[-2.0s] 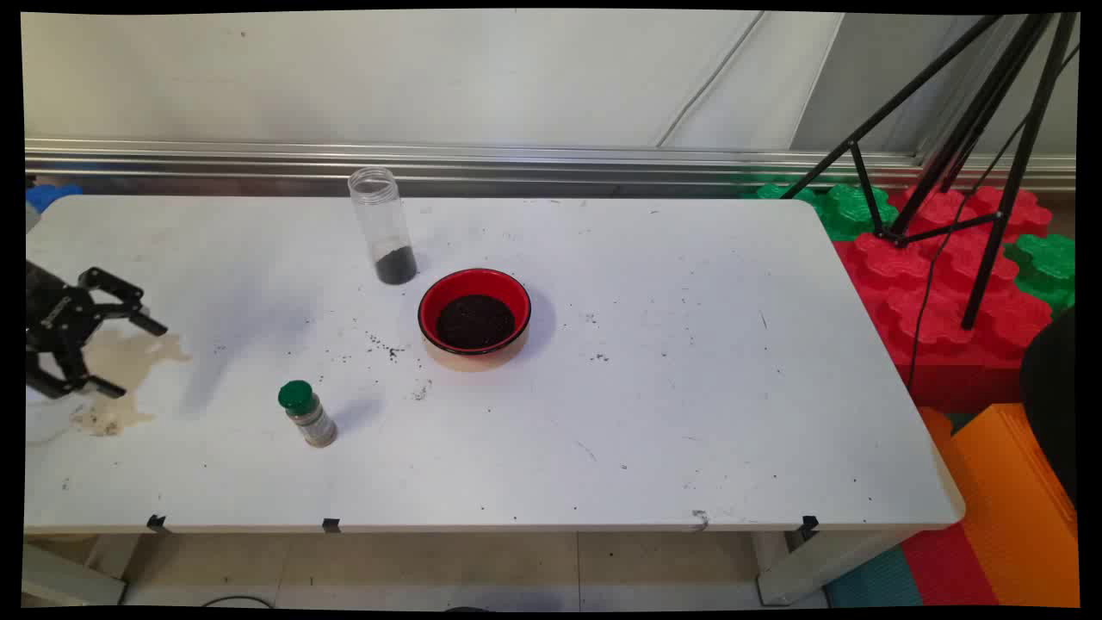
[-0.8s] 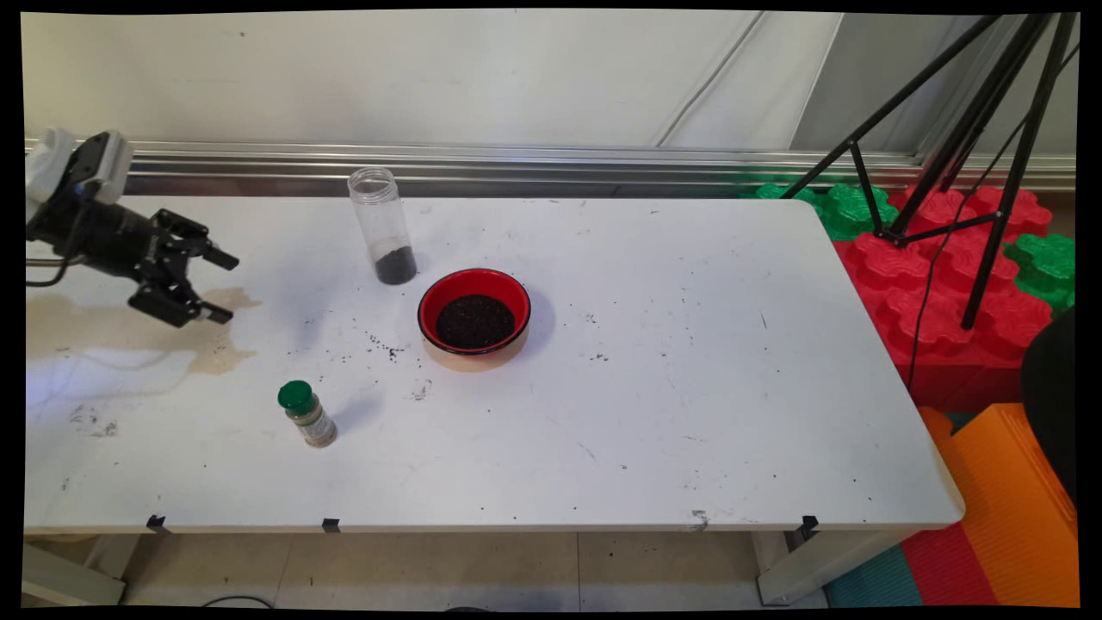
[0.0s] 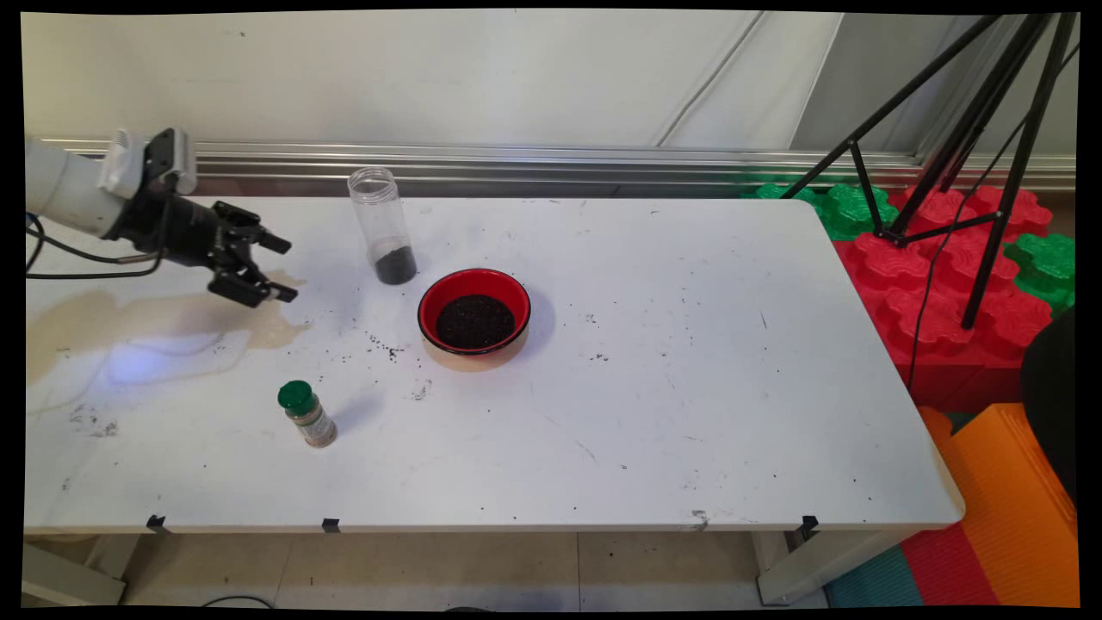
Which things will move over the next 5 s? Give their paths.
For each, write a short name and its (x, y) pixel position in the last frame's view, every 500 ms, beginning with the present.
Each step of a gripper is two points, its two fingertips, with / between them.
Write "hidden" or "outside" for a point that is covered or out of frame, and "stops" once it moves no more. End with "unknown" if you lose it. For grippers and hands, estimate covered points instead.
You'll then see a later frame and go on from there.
clear plastic jar: (384, 227) (384, 227) (384, 227) (384, 227) (384, 227) (384, 227) (384, 227) (386, 225) (388, 223) (392, 220) (402, 214)
black two-finger gripper: (294, 294)/(289, 246) (320, 289)/(312, 242) (345, 283)/(334, 237) (370, 277)/(356, 232) (386, 275)/(370, 230) (398, 268)/(380, 227) (405, 266)/(386, 224) (407, 261)/(392, 225) (410, 255)/(398, 225) (414, 248)/(404, 222) (423, 237)/(414, 211)

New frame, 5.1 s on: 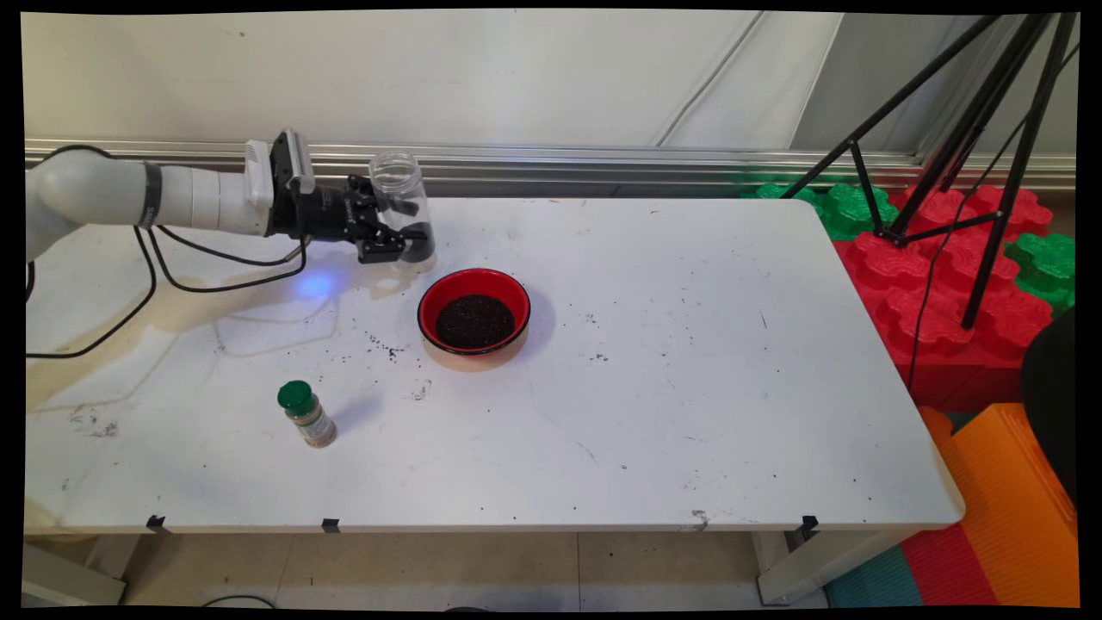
clear plastic jar: (405, 212) (415, 209) (423, 215) (431, 224) (440, 232) (447, 236) (452, 230) (457, 223) (463, 217) (471, 214) (482, 214)
black two-finger gripper: (425, 234)/(417, 208) (435, 237)/(430, 204) (443, 241)/(439, 206) (450, 244)/(448, 210) (459, 244)/(459, 212) (464, 236)/(470, 212) (468, 223)/(477, 205) (472, 210)/(483, 198) (480, 204)/(492, 196) (491, 200)/(502, 196) (502, 197)/(512, 198)

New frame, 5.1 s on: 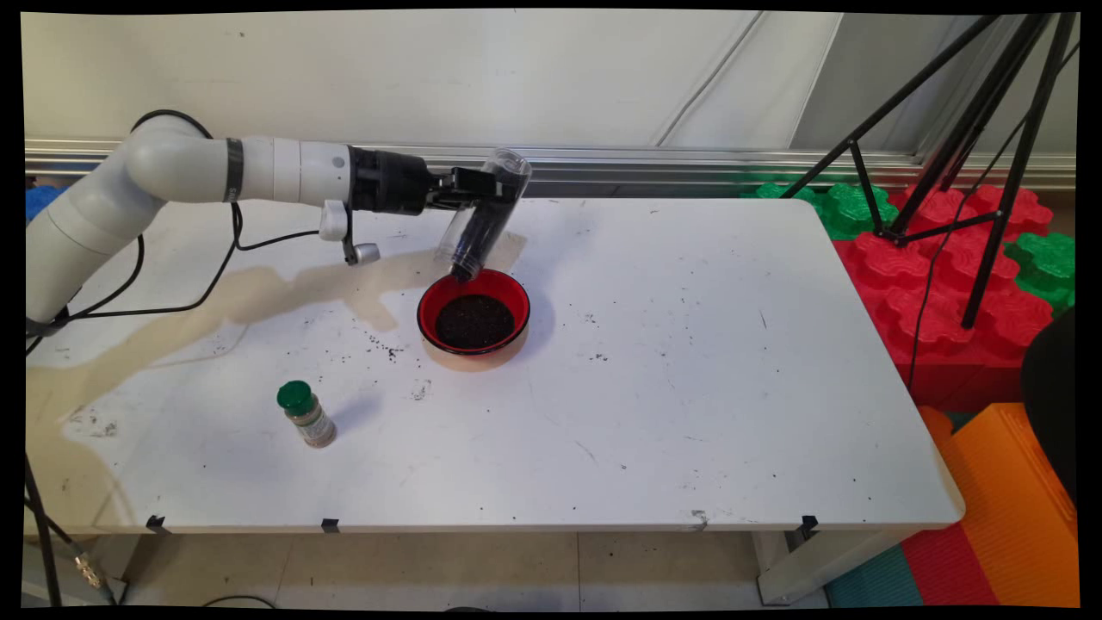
clear plastic jar: (486, 214) (493, 214) (500, 214) (506, 210) (508, 206) (508, 200) (508, 194) stops
black two-finger gripper: (504, 196)/(515, 198) (512, 196)/(522, 200) (522, 195)/(532, 197) (528, 191)/(539, 195) (530, 187)/(540, 190) (531, 182)/(541, 185) (532, 177)/(542, 180) (531, 172)/(541, 176) stops

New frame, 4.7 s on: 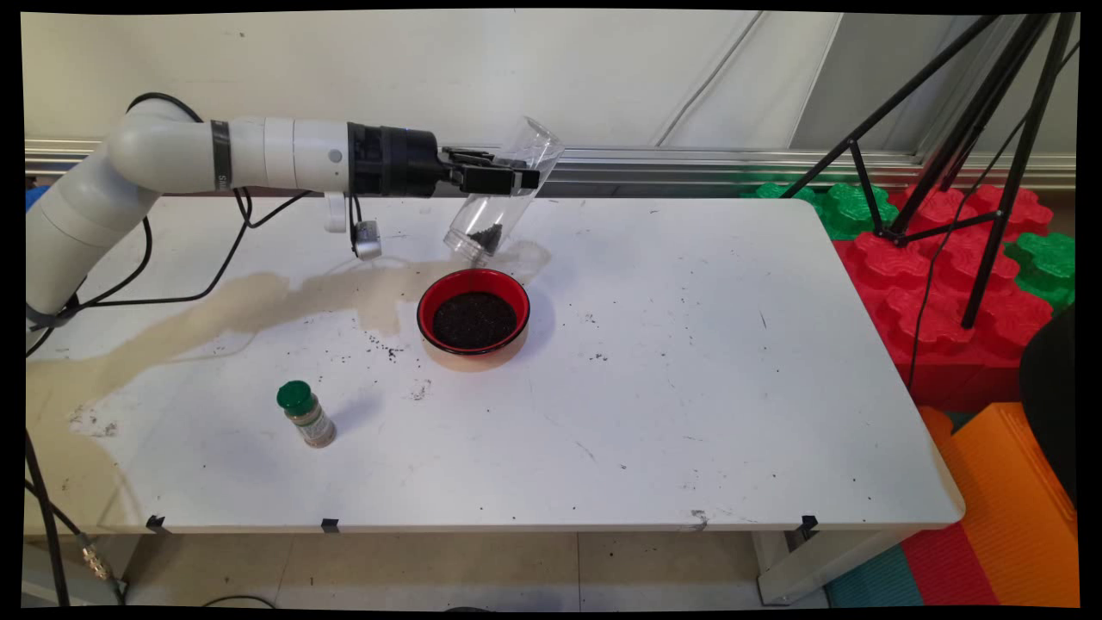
clear plastic jar: (504, 189) (504, 191) (505, 189) (508, 172) (508, 153) (503, 140) (499, 130) (495, 121) (491, 116) (485, 119) (475, 130)
black two-finger gripper: (527, 167)/(539, 179) (527, 167)/(539, 181) (527, 163)/(539, 179) (529, 146)/(541, 163) (527, 126)/(541, 145) (522, 111)/(536, 129) (518, 100)/(532, 117) (514, 89)/(526, 107) (508, 84)/(522, 100) (503, 90)/(516, 103) (493, 107)/(506, 113)

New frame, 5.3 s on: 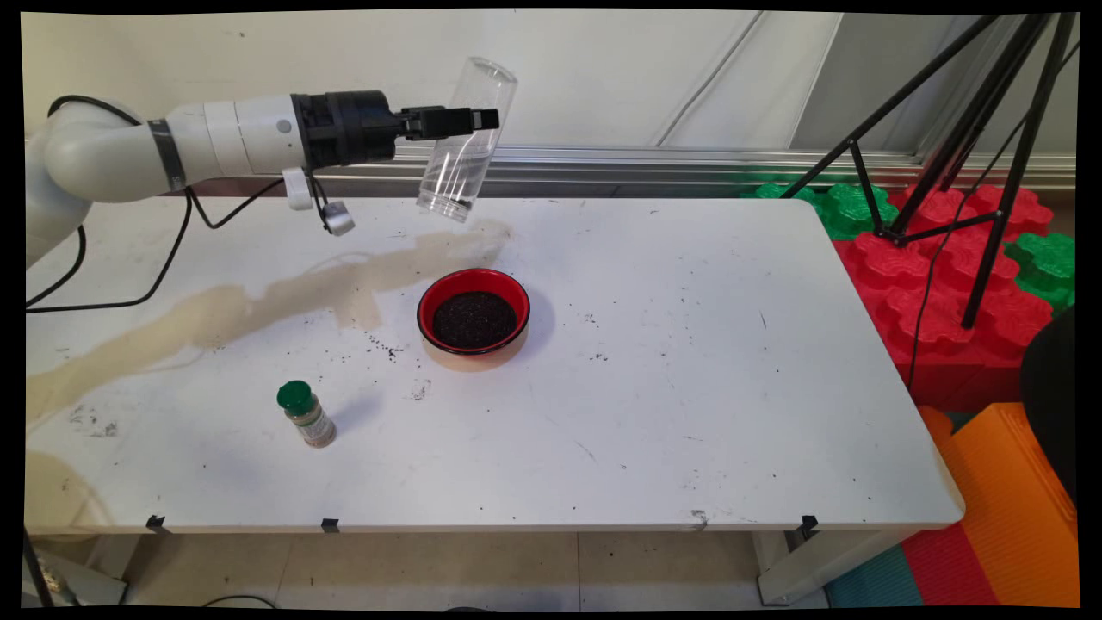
clear plastic jar: (468, 138) (454, 160) (447, 179) (443, 188) (442, 194) (444, 174) (443, 157) (443, 156) (446, 161) (452, 170) (458, 179)
black two-finger gripper: (487, 119)/(499, 119) (473, 145)/(483, 137) (464, 168)/(473, 151) (460, 183)/(467, 160) (456, 197)/(462, 167) (456, 187)/(458, 154) (455, 186)/(453, 152) (457, 190)/(452, 158) (463, 197)/(455, 167) (471, 204)/(463, 176) (479, 211)/(470, 185)

